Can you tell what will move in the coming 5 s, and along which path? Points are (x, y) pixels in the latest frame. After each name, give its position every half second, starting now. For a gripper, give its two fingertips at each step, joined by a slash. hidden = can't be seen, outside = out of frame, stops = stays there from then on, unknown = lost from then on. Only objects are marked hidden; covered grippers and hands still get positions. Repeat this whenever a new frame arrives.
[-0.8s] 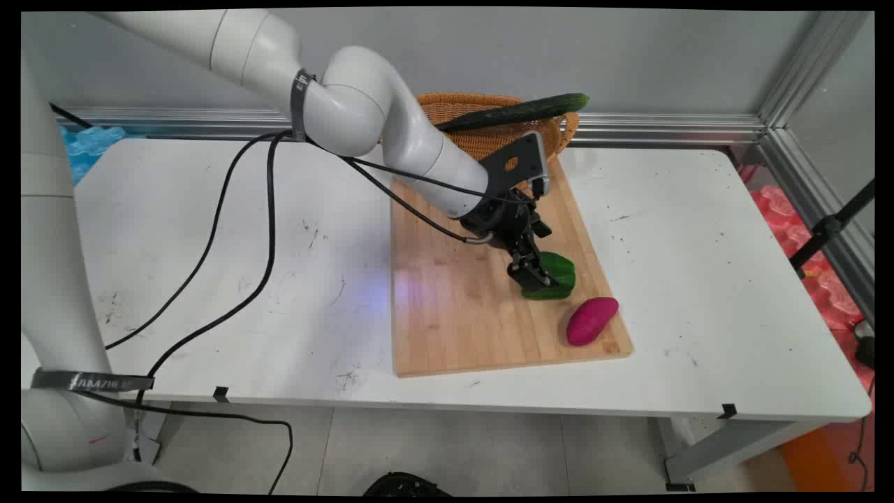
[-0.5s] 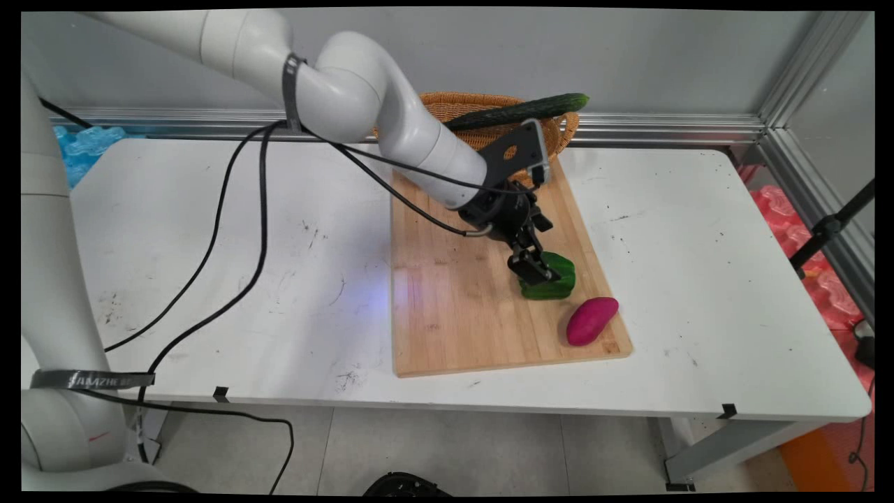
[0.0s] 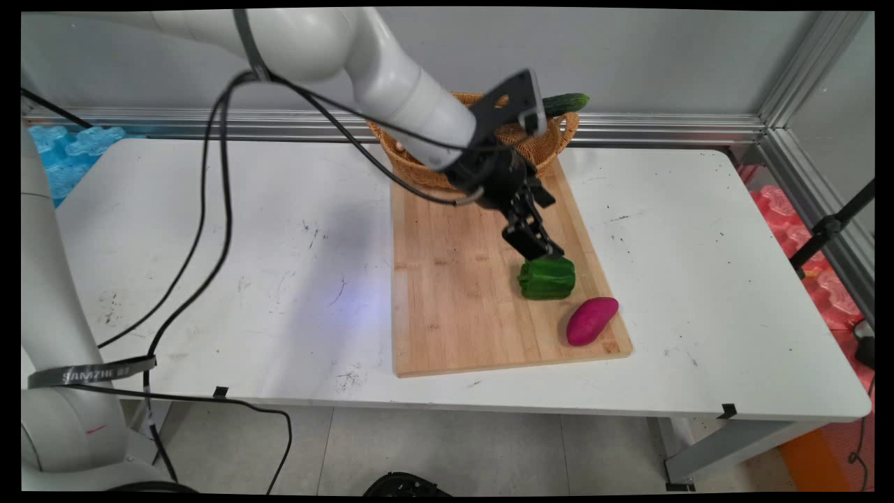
black robot gripper: (556, 256)/(552, 201) (515, 219)/(516, 167) (490, 167)/(492, 119) (498, 121)/(498, 75) (506, 106)/(505, 61) (505, 108)/(505, 64) (503, 110)/(504, 66) (500, 115)/(503, 75) (498, 122)/(502, 85) (500, 127)/(503, 93) (501, 129)/(503, 104)

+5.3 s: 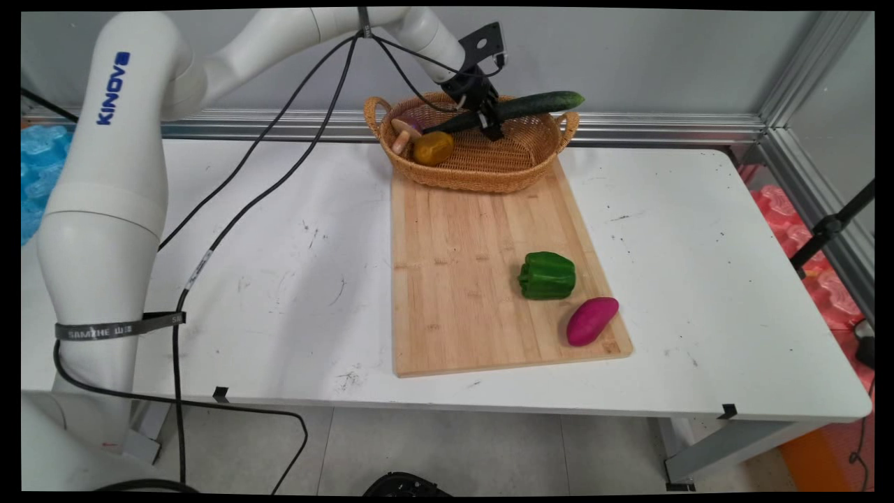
dark green cucumber: (508, 110) (516, 96) (532, 78) (550, 75) (544, 104) (523, 149) (508, 186) (506, 206) (507, 219) (505, 233) (504, 243)
black robot gripper: (497, 137)/(500, 112) (504, 126)/(505, 100) (522, 109)/(523, 83) (542, 111)/(541, 83) (538, 140)/(537, 111) (518, 184)/(518, 155) (504, 220)/(506, 191) (503, 239)/(505, 211) (505, 249)/(506, 222) (507, 255)/(507, 230) (508, 260)/(508, 236)

